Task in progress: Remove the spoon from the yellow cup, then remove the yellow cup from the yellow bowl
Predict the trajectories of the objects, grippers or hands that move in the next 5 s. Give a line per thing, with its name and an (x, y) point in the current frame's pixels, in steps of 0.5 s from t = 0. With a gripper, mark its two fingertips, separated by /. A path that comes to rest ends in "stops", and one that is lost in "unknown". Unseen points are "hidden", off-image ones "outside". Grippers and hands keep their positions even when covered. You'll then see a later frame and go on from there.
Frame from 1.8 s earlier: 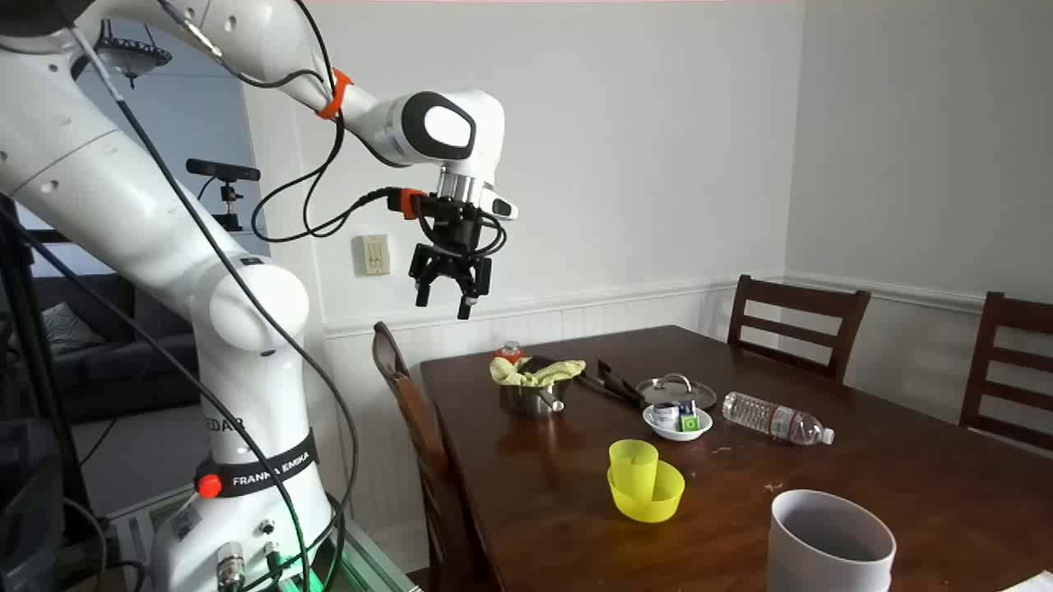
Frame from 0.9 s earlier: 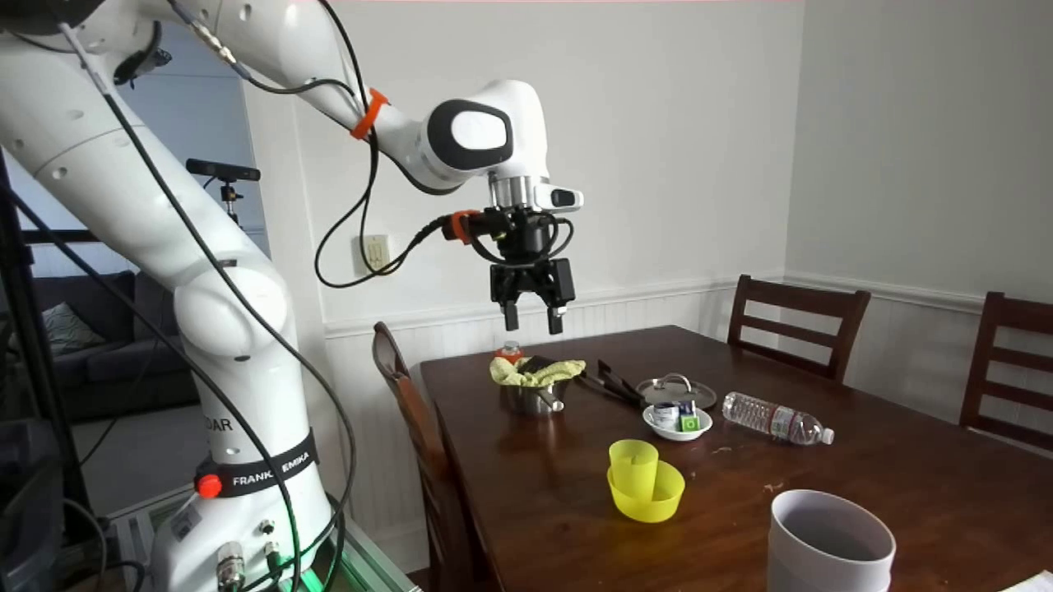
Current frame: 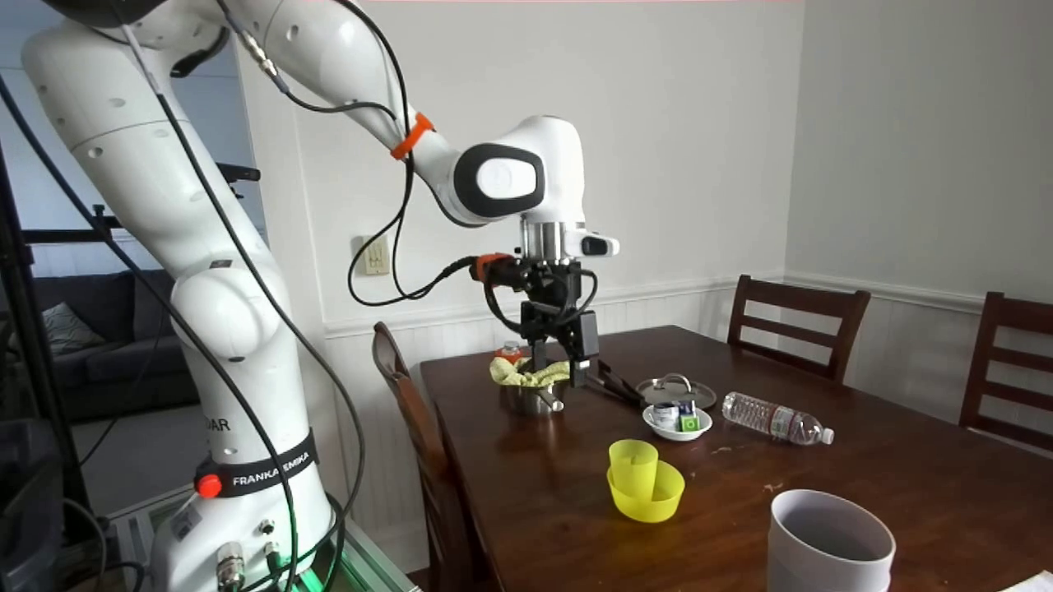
metal spoon: (635, 472) (635, 472) (635, 472) (635, 472) (638, 473) (658, 471) (666, 458) (662, 428) (650, 408) (634, 421) (632, 437)
yellow cup: (633, 470) (633, 470) (633, 470) (633, 470) (635, 472) (661, 478) (670, 478) stops
yellow bowl: (647, 490) (647, 490) (647, 490) (647, 490) (648, 491) (662, 498) stops
gripper: (579, 384)/(543, 370) (607, 438)/(579, 404) (635, 461)/(607, 421) (647, 475)/(626, 445) (636, 467)/(631, 460) (638, 456)/(637, 454) (641, 448)/(640, 446) (646, 412)/(645, 410) (631, 393)/(630, 392) (615, 407)/(613, 407) (621, 426)/(620, 426)

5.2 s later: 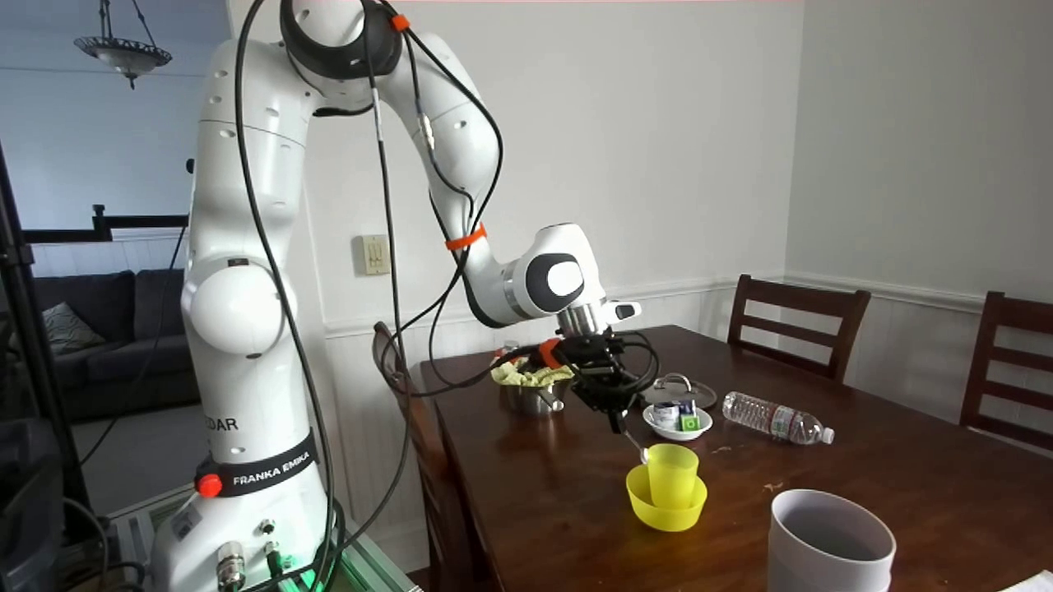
metal spoon: (633, 442) (635, 444) (630, 442) (632, 457) (635, 472) stops
gripper: (622, 430)/(620, 430) (626, 430)/(625, 430) (619, 430)/(618, 430) (616, 438)/(608, 441) (624, 440)/(594, 451) (652, 428)/(610, 439) (671, 446)/(632, 441) (670, 454)/(635, 443) (684, 463)/(653, 445) (686, 472)/(658, 448) (697, 483)/(682, 467)

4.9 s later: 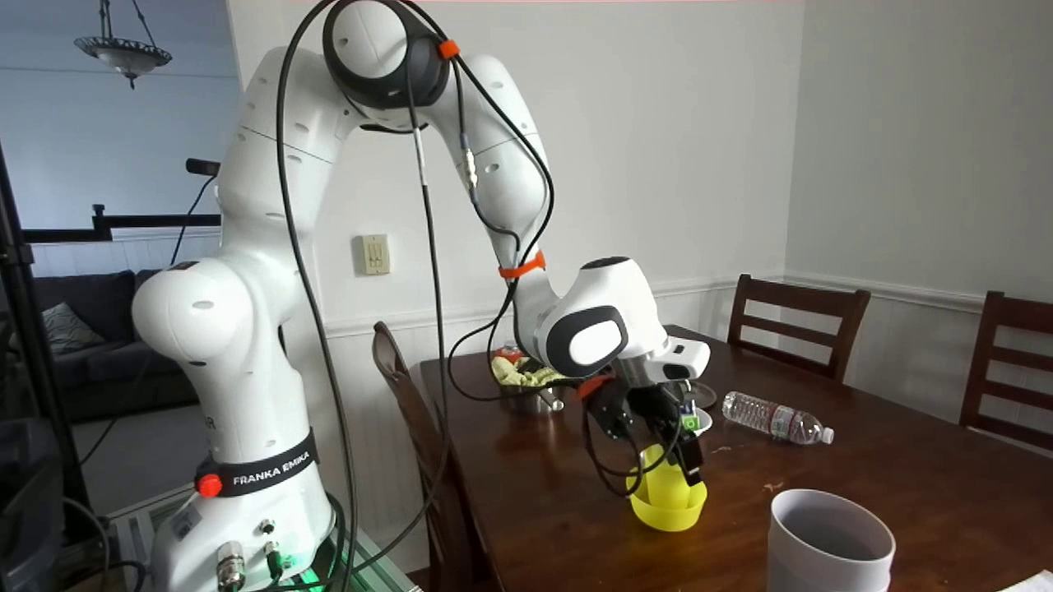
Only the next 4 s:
yellow cup: (665, 479) (674, 469) (687, 461) (720, 462) (735, 489) (740, 510) (735, 517) stops
gripper: (694, 481)/(675, 461) (697, 473)/(694, 470) (703, 459)/(702, 457) (739, 454)/(737, 453) (752, 484)/(750, 481) (759, 510)/(758, 507) (763, 526)/(752, 510) (774, 506)/(746, 470) (727, 440)/(689, 415)

